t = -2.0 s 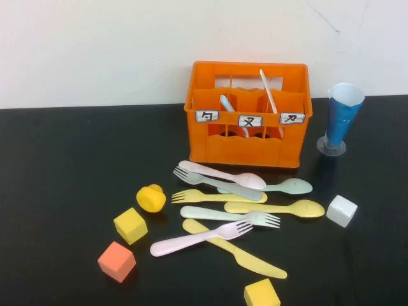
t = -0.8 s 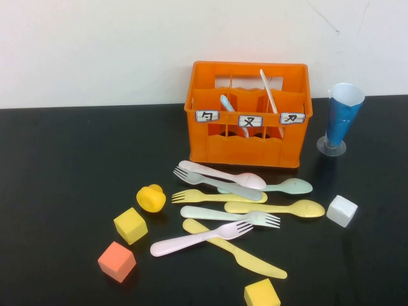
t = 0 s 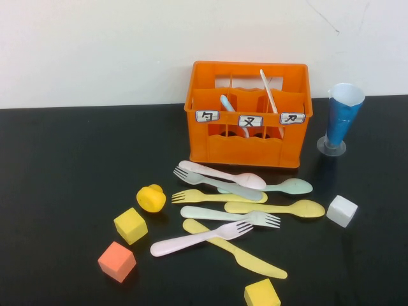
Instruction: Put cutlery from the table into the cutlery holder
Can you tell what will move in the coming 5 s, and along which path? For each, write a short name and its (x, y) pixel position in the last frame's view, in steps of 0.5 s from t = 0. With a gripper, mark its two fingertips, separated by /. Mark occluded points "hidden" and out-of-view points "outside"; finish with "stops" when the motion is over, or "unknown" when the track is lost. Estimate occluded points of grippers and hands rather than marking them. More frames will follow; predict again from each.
pink plastic fork: (202, 237) (202, 237) (202, 237) (202, 237) (202, 237) (206, 243) (208, 244) (173, 180) (121, 76) (209, 43) (247, 45)
robot's right gripper: outside (389, 282)/(389, 282) (244, 253)/(242, 247) (192, 254)/(183, 233) (181, 252)/(174, 236) (190, 260)/(185, 244) (191, 254)/(189, 243) (159, 183)/(164, 172) (102, 51)/(113, 42) outside (240, 36)/(252, 32)

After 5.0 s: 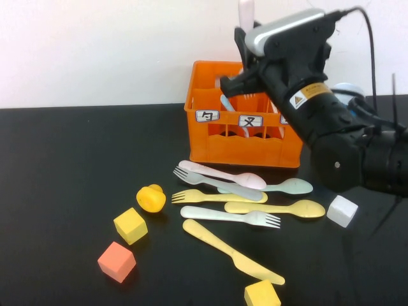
pink plastic fork: (247, 45) (242, 101) (242, 105) stops
grey plastic fork: (217, 184) (217, 184) (217, 184) (217, 184) (217, 184) (217, 184) (219, 193) (218, 209) (210, 215) (210, 225) (210, 225)
yellow plastic fork: (219, 197) (219, 197) (219, 197) (219, 197) (219, 197) (219, 197) (222, 205) (228, 224) (230, 239) stops
white plastic fork: (230, 217) (230, 217) (230, 217) (230, 217) (230, 217) (230, 217) (230, 227) (229, 248) (229, 263) stops
yellow plastic spoon: (276, 208) (276, 208) (276, 208) (276, 208) (276, 208) (276, 208) (280, 219) (288, 245) (292, 273) (293, 278) (293, 278)
yellow plastic knife: (233, 253) (233, 253) (233, 253) (233, 253) (233, 253) (233, 253) (231, 256) (228, 266) (227, 276) stops
robot's right gripper: (240, 36)/(252, 32) (227, 56)/(248, 48) (266, 139)/(279, 123) (314, 239)/(314, 221) (268, 239)/(266, 224) (245, 205)/(249, 189) (245, 207)/(249, 194) (255, 244)/(257, 232) (241, 230)/(244, 218) (223, 214)/(228, 197) (226, 239)/(230, 210)

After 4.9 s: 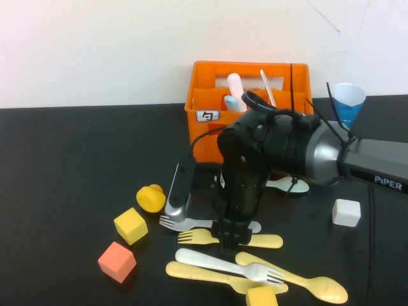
grey plastic fork: (210, 224) (210, 225) (213, 220) (215, 223) (213, 232) (212, 226) (213, 224) (213, 223) (212, 221) (224, 133) (242, 62)
yellow plastic fork: (230, 239) (229, 236) (232, 230) (234, 233) (233, 241) (229, 237) (229, 237) (224, 239) stops
yellow rubber duck: (151, 198) (151, 198) (151, 198) (151, 198) (151, 198) (151, 198) (151, 198) (151, 198) (151, 198) (161, 198) (163, 198)
robot's right gripper: (228, 240)/(233, 211) (225, 240)/(227, 224) (228, 226)/(229, 219) (228, 241)/(229, 232) (223, 244)/(225, 230) (220, 241)/(223, 225) (213, 225)/(219, 198) (207, 229)/(217, 205) (208, 225)/(212, 215) (196, 167)/(203, 161) (259, 29)/(269, 26)

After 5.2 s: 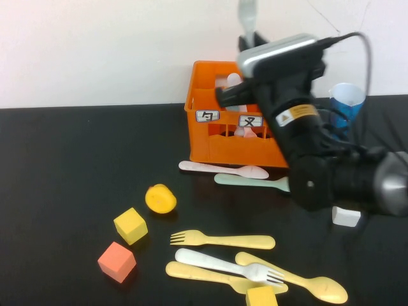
grey plastic fork: (250, 45) (241, 88) (250, 104) stops
robot's right gripper: (241, 44)/(250, 41) (226, 66)/(246, 59) (236, 77)/(239, 76) (318, 138)/(318, 138) (403, 259)/(403, 259) outside outside outside stops

